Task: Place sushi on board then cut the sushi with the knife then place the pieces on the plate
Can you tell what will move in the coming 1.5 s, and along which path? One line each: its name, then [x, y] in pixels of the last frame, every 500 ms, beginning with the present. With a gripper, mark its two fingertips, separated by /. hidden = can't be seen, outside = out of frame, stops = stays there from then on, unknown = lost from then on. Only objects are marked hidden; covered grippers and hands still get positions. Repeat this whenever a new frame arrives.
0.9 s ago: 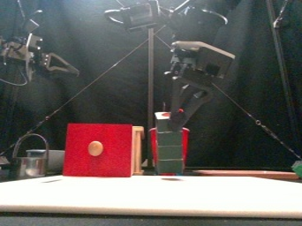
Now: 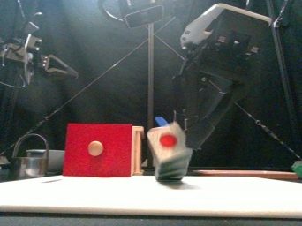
toy sushi roll: [169, 152] [170, 167] stops
right gripper: [193, 149]/[178, 139] [205, 115]/[197, 112] [189, 114]/[189, 117] [179, 114]/[183, 120]

